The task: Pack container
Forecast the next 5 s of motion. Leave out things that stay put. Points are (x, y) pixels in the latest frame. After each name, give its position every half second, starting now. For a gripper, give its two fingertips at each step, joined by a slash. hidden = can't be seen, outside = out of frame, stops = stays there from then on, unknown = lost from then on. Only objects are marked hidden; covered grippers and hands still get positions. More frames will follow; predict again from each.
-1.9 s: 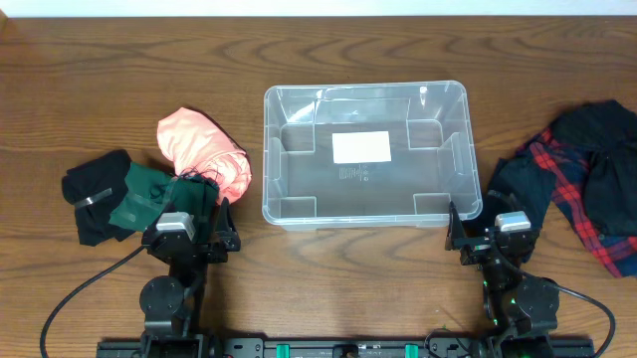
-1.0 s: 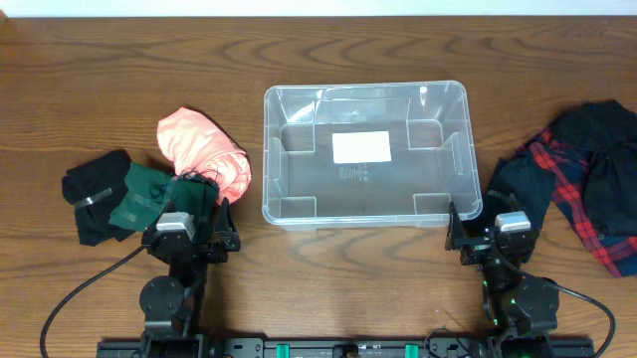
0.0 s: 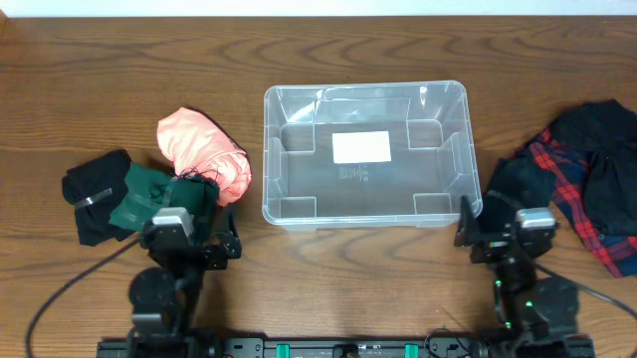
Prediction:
large black garment: (605, 162) hidden (605, 162) (599, 142) (589, 109) (528, 81) (413, 104) (366, 147) (367, 159) stops
robot's left gripper: (179, 197)/(232, 200) (168, 172)/(225, 167) (176, 169)/(231, 163) (176, 170)/(231, 163) (176, 170)/(232, 164) (176, 172)/(232, 166) (131, 197)/(184, 172) (124, 201)/(175, 173) stops
robot's right gripper: (469, 195)/(526, 193) (513, 153)/(577, 153) (566, 129)/(627, 129) (586, 157)/outside (618, 163)/(619, 163) (549, 62)/(550, 62) (398, 124)/(399, 124) (369, 170)/(370, 169) (363, 165)/(394, 136) (546, 142)/(597, 175) (519, 197)/(545, 220)

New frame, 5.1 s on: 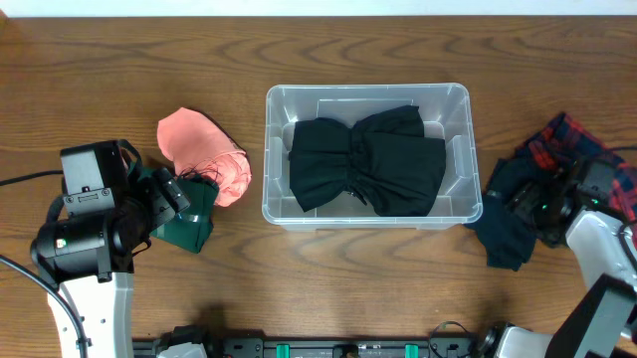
navy folded garment: (513, 211) (528, 166) (514, 121) (418, 175) (408, 180) stops
red plaid shirt: (586, 193) (586, 193) (586, 193) (586, 193) (586, 193) (586, 193) (585, 189) (584, 183) (506, 159) (428, 136) (380, 137)
robot's right gripper: (513, 204)/(536, 225) (531, 202)/(531, 202) (486, 121)/(486, 121) (410, 181)/(426, 168) (477, 107)/(540, 94) (551, 163)/(606, 165) (557, 195)/(608, 201) (578, 200)/(584, 202) (586, 142)/(587, 142) (455, 114)/(456, 114) (356, 156)/(362, 152)

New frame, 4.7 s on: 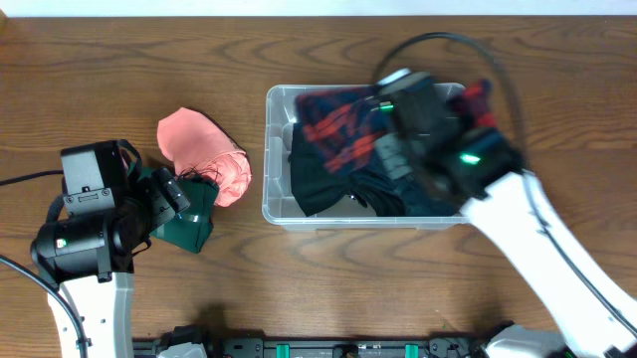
clear plastic bin: (371, 155) (371, 155) (371, 155) (371, 155) (385, 150) (391, 148) stops
large black garment: (367, 161) (367, 161) (367, 161) (367, 161) (379, 157) (385, 155) stops
navy folded garment: (408, 180) (408, 180) (408, 180) (408, 180) (422, 175) (429, 173) stops
red plaid shirt: (389, 127) (371, 146) (364, 160) (366, 166) (378, 161) (383, 158) stops
green folded garment: (166, 206) (166, 206) (166, 206) (166, 206) (166, 206) (166, 206) (171, 205) (167, 175) (248, 129) (396, 135) (444, 157)
robot's left gripper: (123, 201)/(175, 173) (123, 201)/(175, 173) (123, 201)/(174, 173) (123, 201)/(175, 173) (123, 201)/(175, 173) (117, 236)/(151, 194) (153, 230)/(179, 195) (171, 197)/(172, 195) (242, 121)/(244, 120) (413, 142)/(415, 143) (413, 172)/(448, 180)
robot's right gripper: (397, 134)/(398, 133) (344, 165)/(379, 145) (375, 99)/(398, 89) (342, 192)/(358, 185) (383, 148)/(411, 142) (450, 129)/(493, 123) (461, 129)/(503, 125) (464, 130)/(506, 125) (531, 121)/(579, 130) (536, 125)/(585, 137) (526, 126)/(571, 133)

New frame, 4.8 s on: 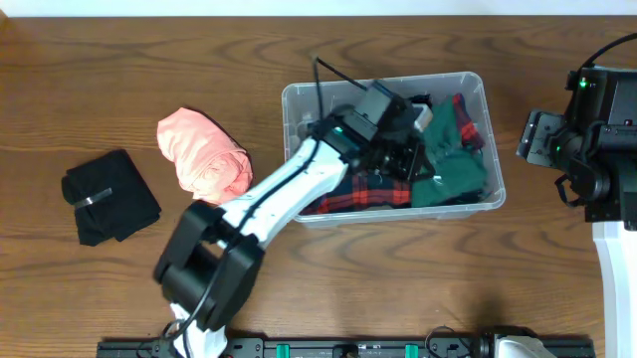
pink rolled garment: (204, 156) (204, 156) (204, 156) (204, 156) (205, 156) (206, 156) (222, 141) (254, 105) (342, 131) (377, 150) (373, 152)
robot's left gripper: (441, 167)/(443, 168) (365, 150)/(405, 157) (242, 117)/(292, 112) (204, 127)/(253, 114) (150, 141)/(198, 115) (168, 160)/(203, 135) (206, 149)/(207, 149) (233, 105)/(234, 105) (384, 132)/(385, 133) (333, 141)/(374, 153) (191, 110)/(247, 108)
robot's right gripper: (536, 127)/(584, 138) (488, 123)/(522, 119) (431, 148)/(453, 142) (437, 153)/(456, 151) (449, 119)/(500, 114) (465, 128)/(520, 122) (469, 132)/(521, 126) (483, 131)/(537, 128) (484, 132)/(537, 129) (458, 128)/(499, 118) (382, 135)/(401, 125)

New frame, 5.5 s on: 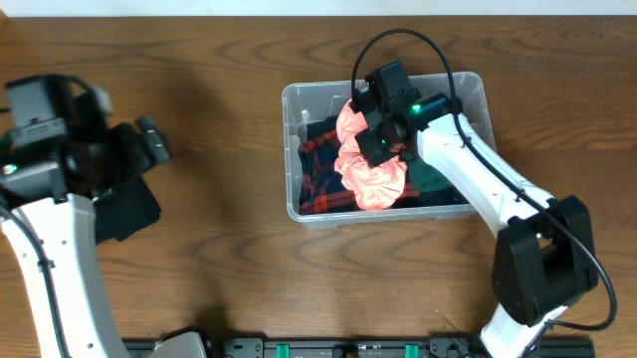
small black folded garment: (110, 197) (110, 197) (111, 197) (157, 155) (202, 113) (322, 126) (323, 141) (319, 144) (318, 146) (321, 147) (323, 148)
robot's left gripper: (111, 149)/(163, 125) (32, 192)/(68, 149) (74, 222)/(101, 183) (129, 176)/(130, 174) (200, 108)/(202, 107) (327, 123)/(330, 122) (317, 140)/(353, 127) (186, 122)/(237, 95) (146, 140)/(195, 108) (146, 140)/(196, 110) (138, 128)/(193, 106)
robot's right gripper: (365, 152)/(386, 142) (390, 134)/(435, 111) (433, 140)/(481, 125) (436, 139)/(483, 125) (476, 128)/(526, 122) (476, 128)/(527, 122) (465, 130)/(508, 121) (373, 118)/(396, 102) (318, 168)/(330, 155) (329, 150)/(352, 130) (453, 84)/(497, 78)

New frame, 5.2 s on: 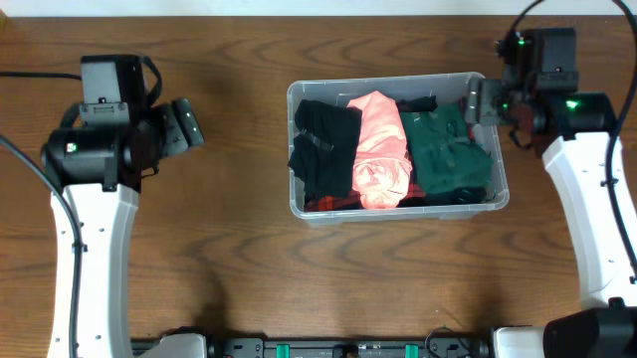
robot's left gripper: (134, 122)/(191, 105) (132, 149)/(191, 134) (148, 220)/(204, 207) (152, 231)/(207, 218) (152, 231)/(207, 218) (152, 231)/(207, 218) (152, 231)/(207, 218) (160, 227)/(216, 218) (171, 193)/(222, 190) (176, 196)/(227, 194) (176, 196)/(227, 194)
robot's right gripper: (475, 96)/(521, 97) (500, 126)/(552, 135) (497, 208)/(556, 216) (488, 246)/(545, 255) (472, 212)/(528, 209) (459, 202)/(513, 196) stops

